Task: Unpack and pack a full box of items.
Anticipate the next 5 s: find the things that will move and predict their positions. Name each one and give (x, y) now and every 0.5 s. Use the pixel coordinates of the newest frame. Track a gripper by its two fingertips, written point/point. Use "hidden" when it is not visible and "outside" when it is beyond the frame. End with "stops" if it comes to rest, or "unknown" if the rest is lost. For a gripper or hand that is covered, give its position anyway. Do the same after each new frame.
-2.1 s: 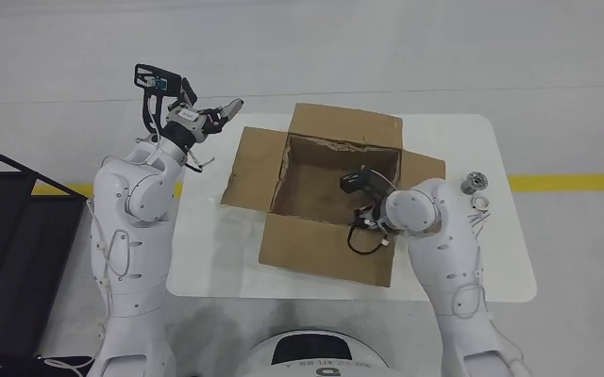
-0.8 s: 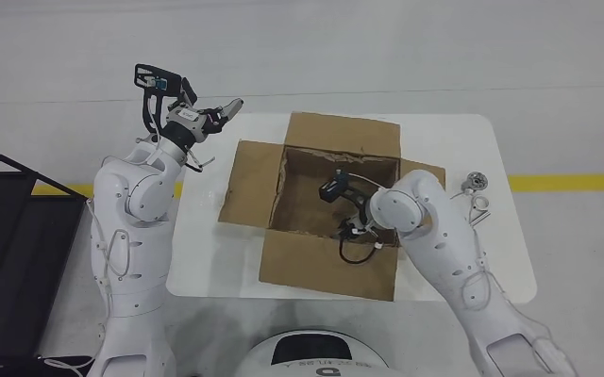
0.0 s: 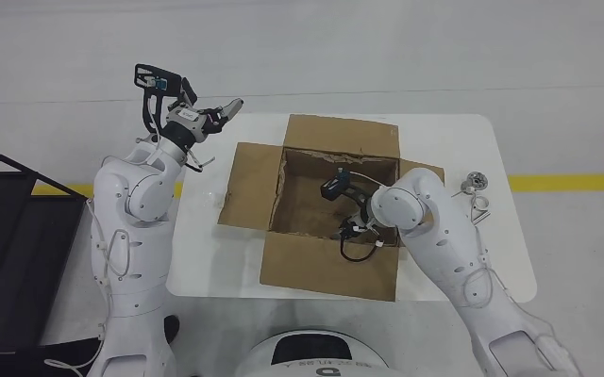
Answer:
small metal fitting: hidden hidden hidden hidden hidden hidden hidden (340, 216) (346, 208) (436, 200) (482, 212)
robot's right gripper: (331, 241)/(365, 209) (330, 242)/(365, 209) (336, 247)/(371, 213) (335, 244)/(370, 211) (339, 247)/(367, 221) (354, 246)/(369, 234) (343, 228)/(345, 227) (341, 218)/(343, 216) (343, 219)/(345, 217) (449, 196)/(451, 195) (473, 203)/(474, 203)

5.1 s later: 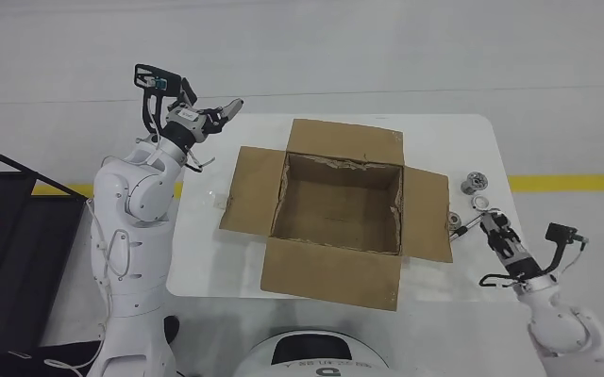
robot's right gripper: (484, 213)/(485, 213) (489, 226)/(491, 227) (485, 224)/(487, 225) (479, 228)/(488, 231) (483, 224)/(504, 234) (479, 230)/(505, 232) (437, 246)/(465, 236) (399, 227)/(433, 216) (415, 203)/(444, 197) (488, 205)/(516, 211) (479, 213)/(527, 220)

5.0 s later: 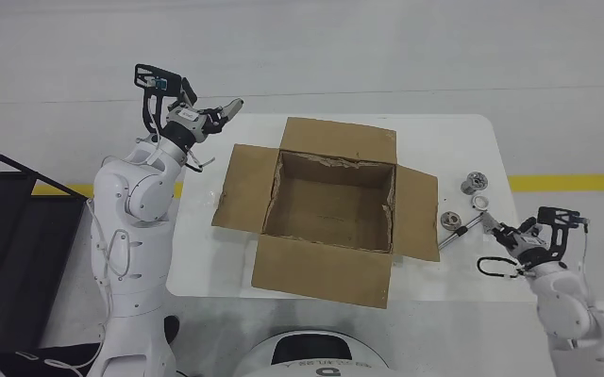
small metal fitting: (489, 225) (489, 225) (489, 225) (490, 228) (489, 234) (488, 237) (488, 237) (488, 237) (488, 233) (490, 223) (430, 206)
robot's right gripper: (479, 213)/(527, 220) (476, 213)/(524, 223) (476, 211)/(519, 221) (488, 215)/(505, 219) (499, 214)/(499, 214) (512, 216)/(513, 216) (488, 230)/(512, 234) (485, 228)/(501, 230) (496, 223)/(497, 223) (499, 214)/(500, 214) (444, 189)/(444, 189)

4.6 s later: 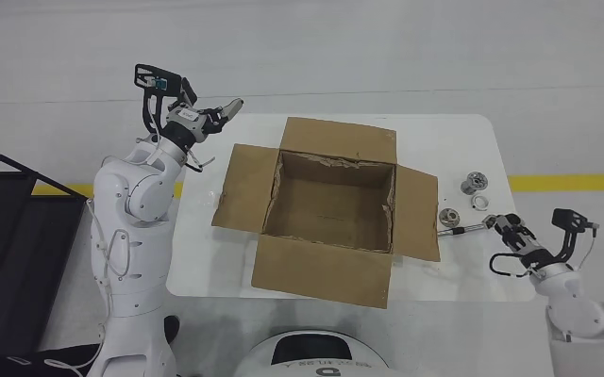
open cardboard box: (328, 205) (328, 205) (328, 205) (325, 202) (320, 197) stops
small metal fitting: (490, 221) (415, 203) (361, 208) hidden hidden (354, 192) stops
robot's right gripper: (499, 214)/(500, 214) (421, 191)/(421, 191) (365, 200)/(366, 200) (340, 193)/(340, 193) (330, 186)/(349, 182) (374, 178)/(393, 172) (431, 176)/(452, 176) (440, 206)/(476, 217) (440, 204)/(461, 212) stops

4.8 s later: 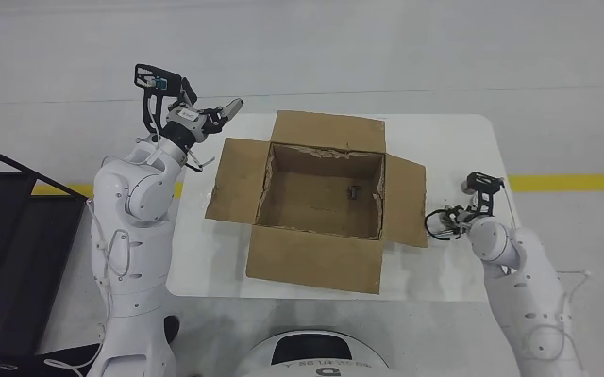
round metal flange: (449, 218) (449, 218) (449, 218) (447, 217) (442, 210) (449, 179) (456, 171) (428, 184) (360, 189) (318, 190) (325, 192)
robot's right gripper: (443, 205)/(465, 212) (442, 207)/(461, 211) (438, 208)/(459, 212) (437, 210)/(459, 213) (439, 207)/(448, 208) (449, 171)/(454, 175) (458, 161)/(458, 166) (426, 176)/(429, 179) (346, 175)/(352, 175) (314, 185)/(322, 185) (319, 181)/(333, 180)

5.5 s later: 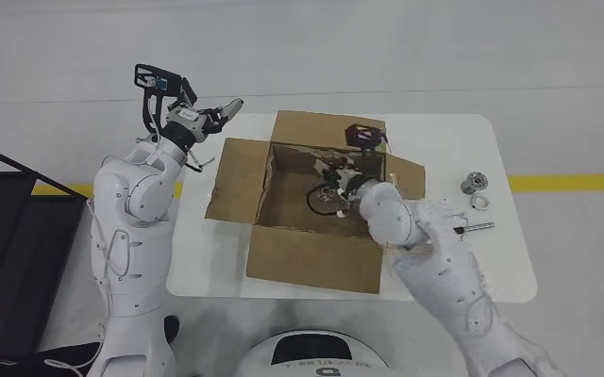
flanged metal cylinder: (474, 183) (474, 183) (474, 183) (474, 183) (474, 183) (471, 177) (465, 163) (460, 149) (418, 160) (376, 171) (327, 212)
robot's right gripper: (312, 162)/(340, 164) (430, 155)/(456, 176) (458, 158)/(475, 187) (460, 164)/(497, 201) (452, 156)/(492, 191) (455, 155)/(492, 189) (472, 161)/(486, 174) (467, 137)/(472, 152) (435, 147)/(437, 161) (380, 158)/(383, 167) (321, 203)/(336, 203)

